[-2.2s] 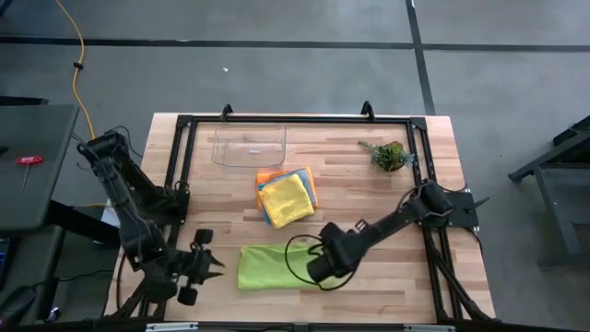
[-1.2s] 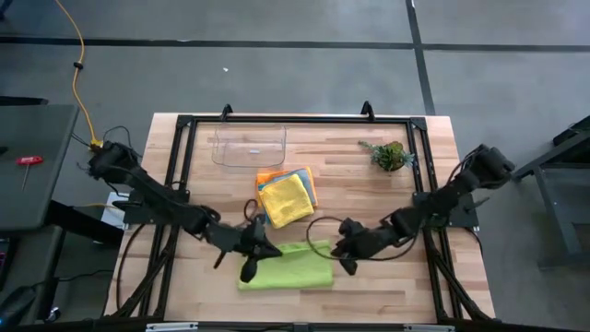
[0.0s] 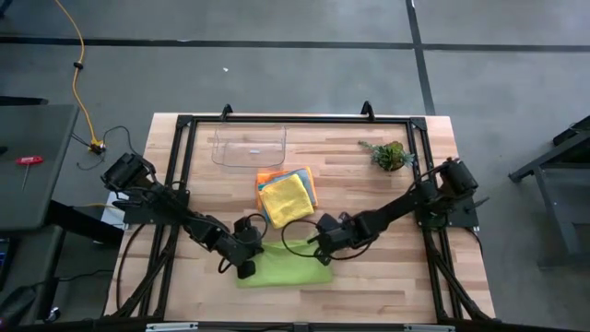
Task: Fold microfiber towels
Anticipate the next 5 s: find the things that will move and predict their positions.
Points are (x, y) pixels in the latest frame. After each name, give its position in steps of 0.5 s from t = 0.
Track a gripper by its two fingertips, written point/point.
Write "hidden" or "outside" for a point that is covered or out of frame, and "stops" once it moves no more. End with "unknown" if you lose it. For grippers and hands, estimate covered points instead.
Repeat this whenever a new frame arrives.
green microfiber towel: (284, 264) (283, 263) (283, 262) (283, 262) (283, 262) (288, 261) (312, 257) (336, 253) (355, 250) (349, 250) (340, 248)
robot's left gripper: (263, 250)/(263, 250) (262, 249)/(262, 249) (264, 249)/(264, 249) (250, 234)/(250, 234) (249, 233)/(249, 233) (249, 234)/(249, 234) (249, 233)/(249, 233) stops
robot's right gripper: (321, 241)/(321, 241) (336, 234)/(336, 234) (334, 248)/(341, 243) (329, 247)/(343, 242) (319, 255)/(334, 251) (318, 259)/(332, 256) (324, 254)/(325, 253) (353, 250)/(353, 250) (398, 244)/(398, 244) (373, 246)/(373, 246) (342, 248)/(342, 248)

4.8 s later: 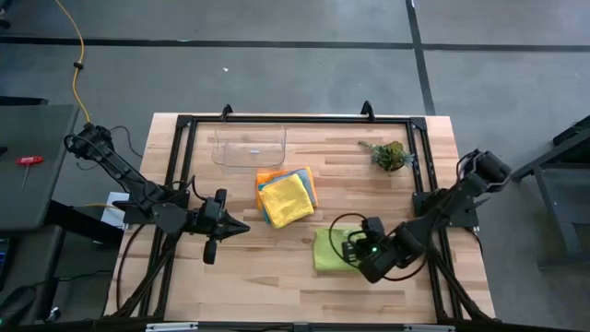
green microfiber towel: (346, 250) (332, 246) (329, 244) (329, 246) (329, 246) (329, 246) (329, 246) (329, 246) (328, 246) (325, 247) (332, 237)
robot's left gripper: (250, 229)/(250, 229) (250, 229)/(250, 229) (250, 229)/(250, 229) (250, 229)/(250, 229) (250, 229)/(250, 229) (256, 233)/(256, 233) (260, 216)/(260, 216) (251, 220)/(251, 220) (248, 210)/(248, 210) (236, 194)/(236, 194) (239, 185)/(239, 185)
robot's right gripper: (355, 249)/(355, 249) (334, 244)/(334, 244) (324, 239)/(324, 239) (318, 233)/(327, 235) (346, 232)/(359, 232) (374, 249)/(388, 247) (384, 251)/(395, 250) (366, 251)/(375, 252) (345, 246)/(354, 248) (333, 248)/(344, 250) (342, 245)/(343, 245)

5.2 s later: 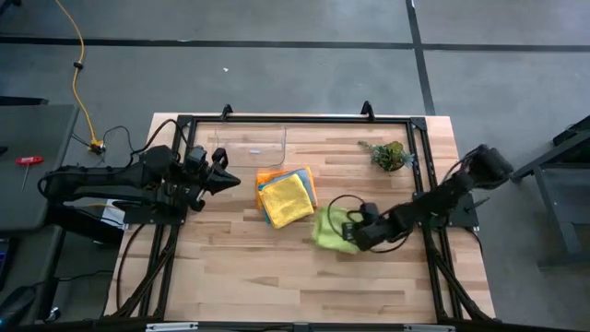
green microfiber towel: (337, 230) (339, 219) (294, 201) (277, 196) (290, 199) (298, 195) stops
robot's left gripper: (240, 182)/(240, 182) (227, 170)/(227, 170) (218, 169)/(218, 169) (218, 171)/(218, 171) (218, 170)/(218, 170) (219, 171)/(219, 171) (223, 172)/(223, 172) (260, 193)/(260, 193) (273, 209)/(270, 213) (283, 196)/(276, 207) (288, 196)/(280, 205)
robot's right gripper: (351, 234)/(351, 234) (351, 218)/(351, 218) (298, 204)/(298, 204) (290, 196)/(290, 196) (302, 193)/(302, 192) (304, 185)/(315, 178) (301, 178)/(314, 171) (323, 175)/(336, 165) (327, 169)/(340, 160) (327, 167)/(341, 158) (326, 164)/(341, 156)

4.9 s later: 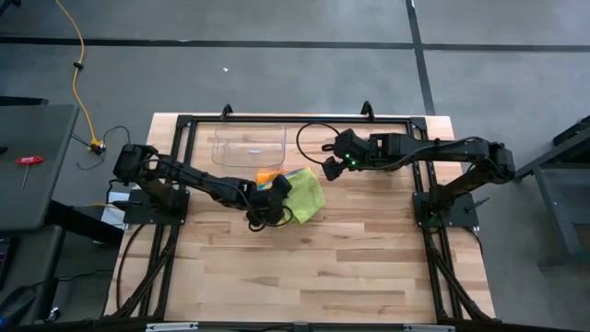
green microfiber towel: (300, 196) (300, 196) (299, 195) (294, 194) (289, 193) stops
robot's left gripper: (287, 196)/(279, 205) (290, 192)/(283, 201) (286, 194)/(286, 195) (279, 189)/(279, 189) (284, 179)/(284, 180) (274, 194)/(274, 194) (274, 189)/(272, 195) (276, 190)/(271, 206) (273, 199)/(268, 215) (277, 201)/(271, 218) (262, 178)/(259, 196)
robot's right gripper: (326, 164)/(341, 157) (324, 163)/(339, 156) (324, 163)/(339, 156) (324, 163)/(339, 156) (323, 162)/(337, 155) (322, 162)/(337, 155) (321, 161)/(336, 155) (321, 162)/(336, 155) (321, 162)/(336, 155) (321, 162)/(336, 155) (336, 178)/(349, 168)

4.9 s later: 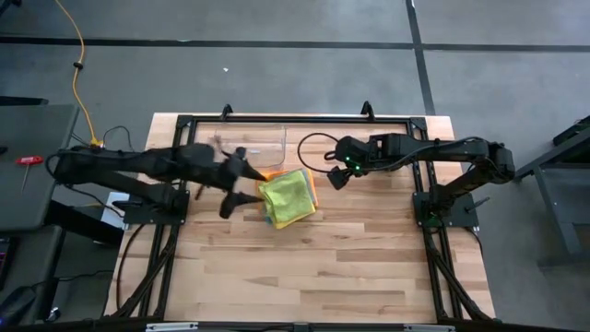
robot's left gripper: (267, 182)/(264, 200) (247, 173)/(246, 189) (245, 164)/(247, 182) (245, 165)/(247, 182) (244, 159)/(247, 175) (244, 159)/(247, 174) (246, 161)/(249, 177) (271, 188)/(272, 193) (282, 197)/(282, 197) stops
robot's right gripper: (332, 176)/(346, 166) (343, 191)/(355, 182) (324, 178)/(331, 172) (325, 161)/(334, 157) (326, 163)/(336, 157) (324, 179)/(337, 174) (314, 192)/(325, 185) (303, 194)/(313, 183) (304, 193)/(315, 182) (297, 196)/(309, 188) (293, 202)/(303, 195)

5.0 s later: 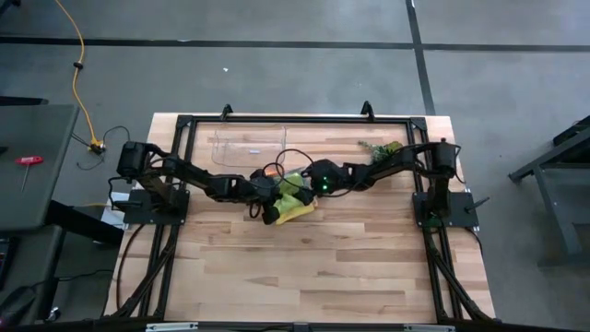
green microfiber towel: (289, 194) (292, 194) (295, 194) (306, 184) (278, 155) (237, 134) (245, 138) (250, 143) stops
yellow microfiber towel: (289, 198) (292, 198) (296, 198) (307, 187) (280, 159) (240, 139) (246, 142) (250, 147) (247, 148) (244, 148) (249, 147)
blue microfiber towel: (288, 195) (292, 194) (297, 193) (310, 181) (284, 152) (244, 133) (250, 138) (254, 144) (251, 145) (249, 146) (254, 145)
orange microfiber towel: (289, 190) hidden hidden hidden hidden (246, 135) (254, 140) (258, 146) stops
robot's left gripper: (281, 195)/(281, 195) (281, 194)/(281, 194) (280, 201)/(280, 202) (268, 170)/(267, 182) (224, 132)/(224, 146) (223, 132)/(223, 147) (216, 130)/(216, 145) (216, 128)/(216, 143) stops
robot's right gripper: (293, 202)/(303, 195) (295, 201)/(296, 200) (299, 198)/(299, 197) (316, 184)/(316, 184) (291, 157)/(292, 157) (251, 135)/(251, 134) (251, 144)/(251, 144) (257, 144)/(258, 144) (248, 151)/(249, 151) (252, 152)/(256, 152) (253, 148)/(262, 148)

